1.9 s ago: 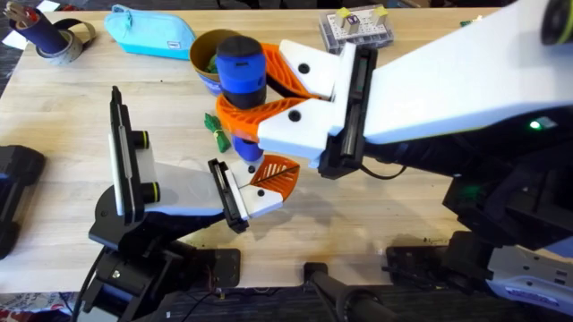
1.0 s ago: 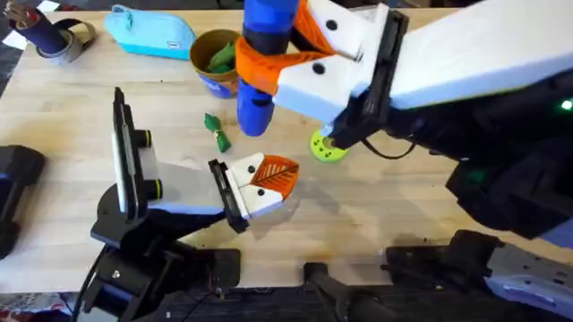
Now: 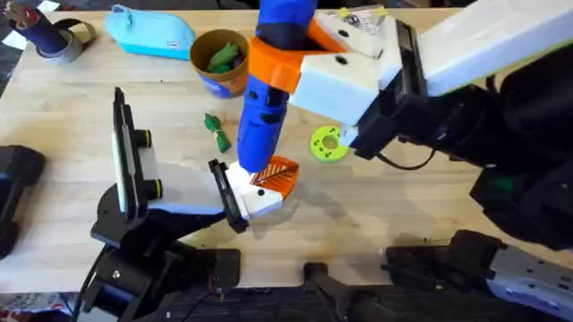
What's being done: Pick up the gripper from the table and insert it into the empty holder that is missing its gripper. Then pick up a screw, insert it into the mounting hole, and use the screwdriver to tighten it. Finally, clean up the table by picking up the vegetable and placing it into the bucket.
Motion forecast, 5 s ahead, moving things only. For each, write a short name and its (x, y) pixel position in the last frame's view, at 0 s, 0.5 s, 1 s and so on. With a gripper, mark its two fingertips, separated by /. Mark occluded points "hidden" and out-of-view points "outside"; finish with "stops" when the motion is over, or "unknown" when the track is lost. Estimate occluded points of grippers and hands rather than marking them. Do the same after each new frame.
blue electric screwdriver: (271, 82) (266, 80) (264, 80) (263, 81) (262, 84) (258, 90) (255, 102) (257, 110) (256, 112) (251, 109) (247, 99)
robot's right gripper: (254, 34)/(254, 33) (249, 38)/(249, 37) (243, 45)/(244, 44) (243, 46)/(244, 45) (241, 48)/(242, 47) (238, 54)/(238, 53) (227, 93)/(227, 92) (229, 103)/(230, 101) (231, 107)/(231, 105) (225, 103)/(226, 102) (221, 85)/(221, 83)

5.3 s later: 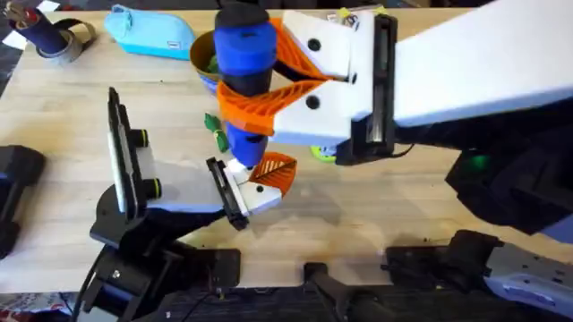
blue electric screwdriver: (246, 89) (254, 84) (262, 80) (261, 81) (256, 82) (254, 82) (253, 84) (254, 86) (255, 83) (254, 75) (253, 68)
robot's right gripper: (218, 69)/(219, 67) (222, 51)/(222, 49) (257, 23)/(257, 22) (232, 52)/(232, 50) (232, 51)/(233, 50) (229, 55)/(230, 54) (230, 62)/(230, 61) (229, 68)/(229, 67) (231, 62)/(231, 60) (249, 49)/(249, 48) (238, 14)/(239, 13)

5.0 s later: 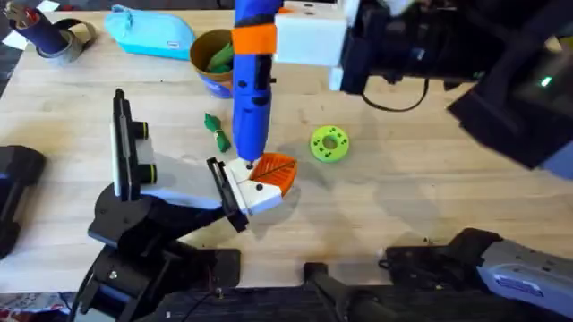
blue electric screwdriver: (253, 68) (245, 63) (246, 64) (250, 61) (223, 54) (214, 32) (294, 30) (361, 66) (375, 95) (366, 108) (364, 110)
robot's right gripper: (238, 14)/(239, 13) (230, 9)/(231, 9) (230, 8)/(230, 8) (238, 7)/(238, 6) outside outside outside (363, 35)/(363, 35) (359, 80)/(360, 80) (338, 110)/(350, 83) (337, 102)/(362, 65)

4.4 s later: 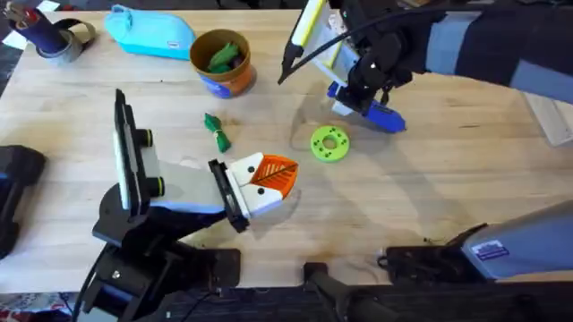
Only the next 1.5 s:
robot's right gripper: (343, 100)/(347, 90) (335, 107)/(357, 71) (344, 97)/(382, 66) (341, 91)/(385, 73)

